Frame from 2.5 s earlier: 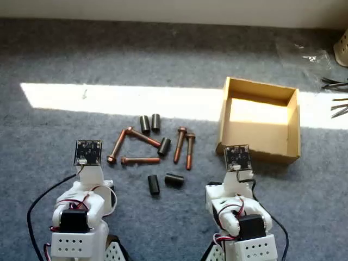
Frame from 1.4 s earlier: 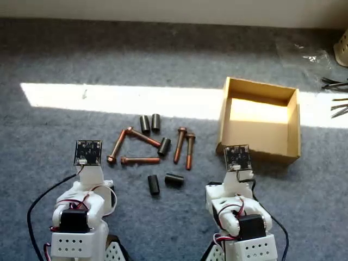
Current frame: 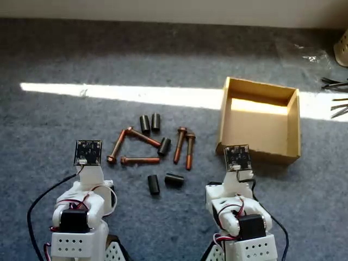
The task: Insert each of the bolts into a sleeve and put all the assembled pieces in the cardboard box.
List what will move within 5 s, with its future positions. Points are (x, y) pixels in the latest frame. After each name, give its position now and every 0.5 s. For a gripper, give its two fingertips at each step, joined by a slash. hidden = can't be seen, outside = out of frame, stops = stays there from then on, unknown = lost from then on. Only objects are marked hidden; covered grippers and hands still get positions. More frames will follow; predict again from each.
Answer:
left gripper: (96, 184)/(101, 184) (96, 184)/(101, 184) (97, 184)/(102, 184) (101, 183)/(105, 184) (97, 179)/(101, 180) (87, 172)/(92, 172) (88, 159)/(93, 160) (96, 143)/(101, 144) (97, 134)/(101, 134) (82, 134)/(86, 133) (74, 134)/(78, 134)
right gripper: (224, 185)/(228, 184) (224, 185)/(228, 184) (224, 185)/(228, 184) (223, 185)/(228, 184) (224, 183)/(228, 183) (226, 181)/(230, 180) (222, 170)/(226, 168) (215, 154)/(219, 152) (200, 150)/(203, 147) (181, 168)/(183, 163) (176, 179)/(177, 168)

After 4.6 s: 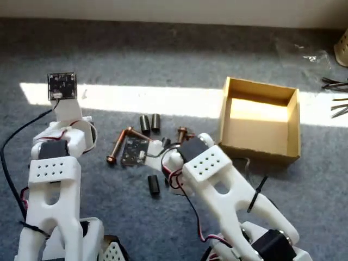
right gripper: (178, 171)/(179, 167) (175, 181)/(176, 168) (173, 183)/(175, 167) (174, 185)/(177, 170) (174, 185)/(177, 169) (174, 186)/(177, 171) (174, 186)/(177, 171) (173, 187)/(177, 172) (173, 187)/(176, 172) stops

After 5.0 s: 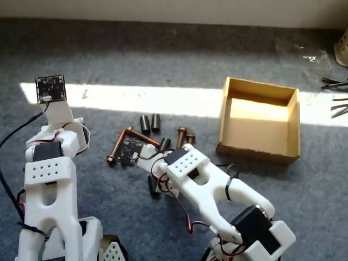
black cylindrical sleeve: hidden hidden hidden (177, 170) (192, 166) stops
left gripper: (73, 135)/(78, 135) (73, 135)/(78, 135) (82, 138)/(86, 138) (93, 139)/(97, 139) (107, 142)/(111, 144) (117, 150)/(120, 153) (124, 155)/(126, 161) (128, 158)/(129, 166) (128, 153)/(130, 171) (129, 152)/(129, 170) (129, 150)/(129, 167)
right gripper: (172, 184)/(175, 174) (172, 181)/(176, 172) (175, 172)/(181, 165) (175, 175)/(182, 167) (189, 169)/(197, 164) stops

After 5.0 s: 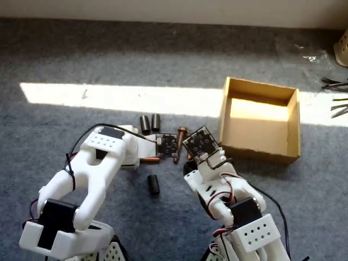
copper-coloured bolt: (140, 160) (140, 160) (139, 160) (138, 156) (138, 153) (138, 149) (138, 149) (138, 149) (139, 147) stops
left gripper: (129, 150)/(129, 167) (127, 151)/(126, 167) (127, 154)/(126, 165) (127, 149)/(127, 160) (127, 144)/(127, 155) (128, 138)/(127, 150) (119, 139)/(133, 142) (117, 145)/(132, 138) (119, 148)/(135, 135) (121, 146)/(143, 127) (120, 148)/(150, 122)

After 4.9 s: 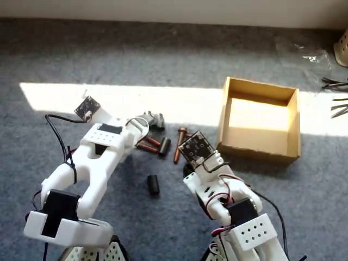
left gripper: (121, 148)/(152, 121) (119, 149)/(141, 127) (118, 149)/(144, 128) (117, 148)/(149, 128) (117, 150)/(148, 129) (114, 152)/(139, 134) (116, 150)/(131, 137) (122, 151)/(131, 140) (123, 149)/(130, 140) stops

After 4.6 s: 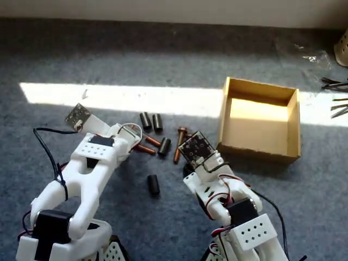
black cylindrical sleeve: (190, 170) (190, 170) (190, 170) (190, 170) (190, 170) (190, 170) (190, 170) (191, 170) (190, 172) (187, 169) (183, 162)
copper-coloured bolt: (137, 146) (136, 149) (136, 151) (135, 153) (132, 154) (128, 155) (126, 156) (125, 149) (122, 147) hidden (125, 117)
left gripper: (123, 148)/(129, 140) (123, 148)/(130, 141) (124, 148)/(130, 142) (125, 147)/(131, 142) (126, 146)/(133, 143) (126, 145)/(133, 146) (126, 144)/(133, 146) (124, 137)/(131, 139) (121, 133)/(129, 135) (120, 124)/(127, 126) (121, 112)/(130, 114)
right gripper: (186, 173)/(194, 166) (186, 173)/(194, 166) (186, 173)/(194, 166) (186, 173)/(194, 166) (186, 173)/(194, 166) (186, 173)/(194, 166) (186, 173)/(194, 166) (187, 174)/(194, 167) (186, 175)/(194, 168) (183, 172)/(191, 166) (177, 164)/(187, 159)

